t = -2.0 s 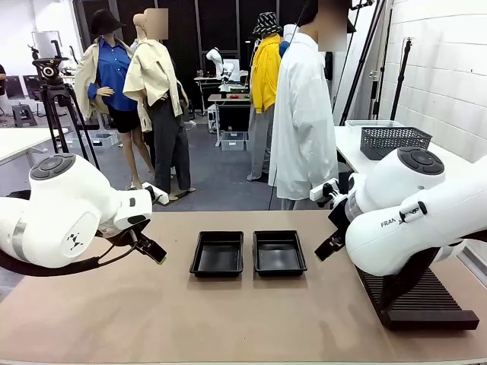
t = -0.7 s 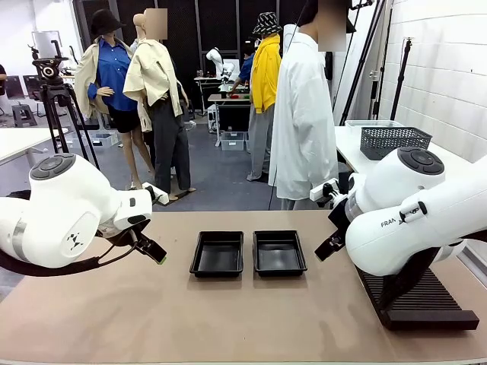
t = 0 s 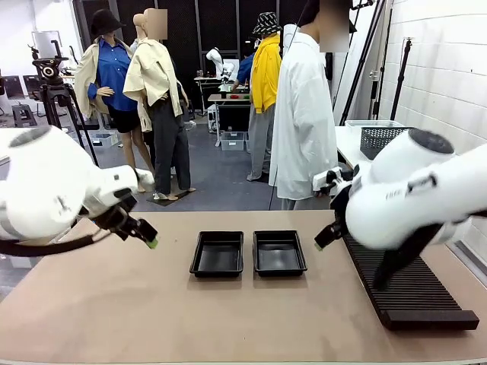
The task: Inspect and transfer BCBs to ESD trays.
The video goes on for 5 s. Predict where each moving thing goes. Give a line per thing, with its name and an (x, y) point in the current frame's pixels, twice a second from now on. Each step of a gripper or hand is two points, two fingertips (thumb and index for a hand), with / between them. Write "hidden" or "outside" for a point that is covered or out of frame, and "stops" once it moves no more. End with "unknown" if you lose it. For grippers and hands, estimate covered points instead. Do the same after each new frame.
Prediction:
green circuit board: hidden hidden hidden hidden hidden hidden hidden (367, 105) (368, 110) (376, 110) (381, 105)
hand on the right: (323, 192)/(318, 195) (326, 188)/(320, 191) (348, 173)/(346, 176) (369, 157)/(371, 160) (390, 142)/(396, 145) (394, 141)/(399, 144) (386, 129)/(391, 132) (364, 105)/(368, 107) (365, 109)/(368, 111) (371, 109)/(375, 113) (380, 105)/(386, 109)
hand on the left: outside outside outside outside outside outside outside (358, 101)/(362, 100) (361, 106)/(365, 108) (368, 106)/(372, 109) (376, 101)/(381, 100)
robot's left gripper: (154, 247)/(128, 238) (132, 210)/(108, 220) (87, 192)/(77, 217) (49, 185)/(52, 215) (50, 184)/(57, 212) stops
robot's right gripper: (343, 232)/(319, 247) (370, 215)/(350, 212) (413, 205)/(407, 191) (443, 201)/(458, 181) (438, 199)/(455, 180) stops

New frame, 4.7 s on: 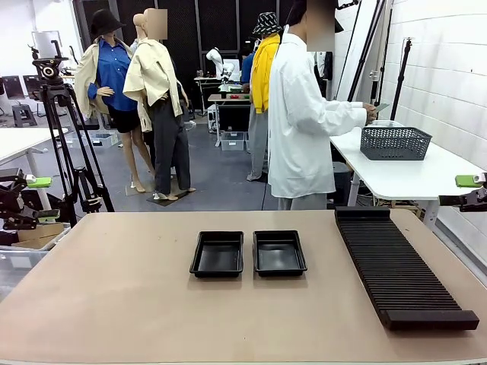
green circuit board: (379, 109) (383, 102) (387, 103) (387, 100) (388, 102) (366, 123) (368, 173) (378, 230) (385, 239) (393, 248) (393, 248)
hand on the right: (374, 109)/(378, 113) (384, 102)/(390, 106) (387, 102)/(393, 106) (392, 106)/(399, 109) (386, 103)/(392, 106) (361, 123)/(366, 127) (365, 169)/(372, 175) (377, 221)/(387, 227) (385, 232)/(395, 241) (394, 242)/(403, 255) (377, 226)/(387, 228)
hand on the left: (371, 106)/(375, 108) (379, 97)/(385, 95) (382, 99)/(388, 99) (379, 98)/(384, 96) (374, 99)/(378, 97) outside outside outside outside outside outside

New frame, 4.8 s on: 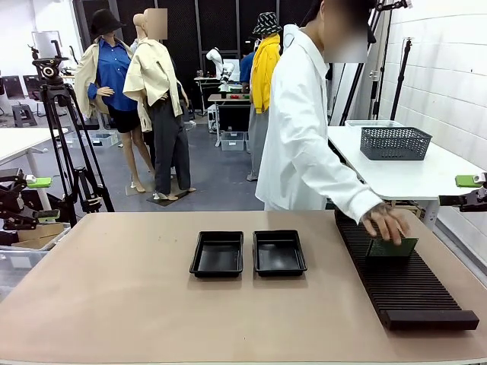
hand on the right: (396, 231)/(409, 233) (348, 218)/(353, 221) (300, 206)/(296, 208) (310, 201)/(302, 202) (321, 201)/(313, 203) (347, 170)/(343, 174) (383, 125)/(384, 131) (392, 124)/(390, 131) (373, 115)/(372, 122) (365, 118)/(364, 125) (388, 126)/(385, 134)
robot's right gripper: (439, 201)/(455, 182) (439, 201)/(455, 182) (439, 201)/(455, 182) (439, 201)/(455, 182) (433, 196)/(445, 179) (419, 193)/(426, 184) (415, 198)/(423, 197) (416, 199)/(424, 198) (416, 199)/(424, 198) (413, 197)/(418, 198) (404, 199)/(410, 210)

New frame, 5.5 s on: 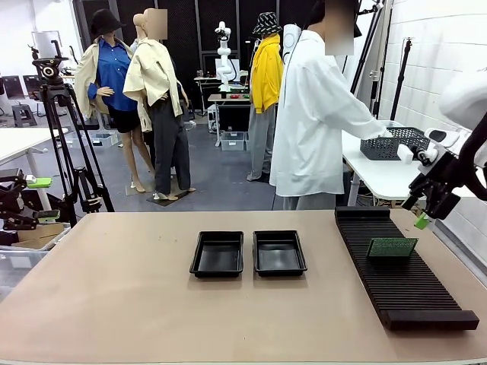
green circuit board: (393, 248) (393, 248) (393, 248) (393, 248) (393, 248) (393, 248) (392, 246) (391, 245) (394, 235) (400, 220) (404, 205)
green circuit board: hidden hidden hidden hidden (401, 123) (397, 101) (400, 101) (403, 101) hidden hidden hidden
hand on the right: (391, 143)/(396, 147) (389, 143)/(393, 148) outside outside (398, 120)/(402, 124) (394, 103)/(398, 106) (397, 103)/(402, 106) (400, 103)/(406, 106) outside outside outside
hand on the left: outside outside outside outside outside (382, 100)/(387, 100) (387, 99)/(393, 100) (393, 99)/(399, 100) (393, 98)/(399, 97) (390, 96)/(396, 91) (385, 96)/(390, 94)
robot's right gripper: (405, 210)/(417, 227) (396, 216)/(406, 236) (392, 223)/(401, 242) (388, 230)/(397, 247) (386, 234)/(395, 250) (386, 237)/(392, 248) (388, 242)/(389, 245) (388, 242)/(388, 242) (388, 241)/(388, 242) (396, 220)/(396, 220) (402, 199)/(402, 200)

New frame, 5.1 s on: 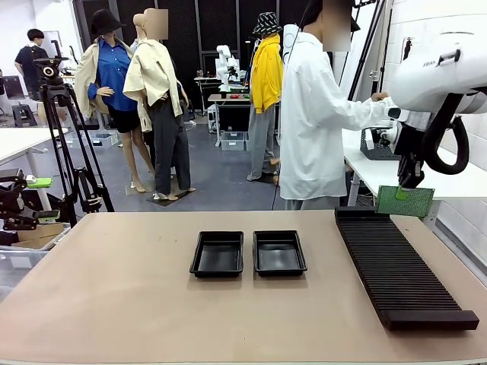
green circuit board: (405, 202) (383, 198) (361, 194) (324, 198) (287, 203) (251, 217) (235, 225) (227, 231) stops
green circuit board: hidden hidden hidden hidden hidden hidden hidden (375, 233) (381, 237) (387, 243) (393, 248)
hand on the right: outside outside outside outside outside outside outside (371, 223)/(378, 230) (371, 210)/(379, 216) (371, 195)/(381, 197) (371, 182)/(382, 182)
robot's right gripper: (400, 198)/(400, 198) (385, 194)/(385, 194) (357, 187)/(356, 186) (323, 183)/(323, 183) (284, 196)/(283, 195) (252, 213)/(252, 212) (238, 218)/(237, 217) (230, 225)/(229, 225) stops

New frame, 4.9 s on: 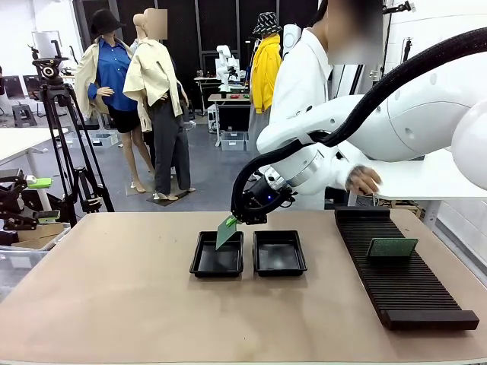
green circuit board: (226, 232) (226, 232) (226, 232) (226, 232) (223, 234) (216, 241) (213, 251) (211, 253) (212, 252) (218, 254) (220, 259)
hand on the right: (371, 182)/(382, 182) outside outside outside outside (327, 192)/(319, 195) outside outside outside outside outside
robot's right gripper: (230, 225)/(229, 224) (230, 225)/(229, 224) (230, 225)/(229, 224) (230, 225)/(229, 224) (229, 225)/(228, 225) (218, 237)/(217, 237) (218, 242)/(218, 242) (216, 244)/(216, 243) (218, 241)/(214, 239) (230, 239)/(213, 227) (248, 236)/(220, 222)

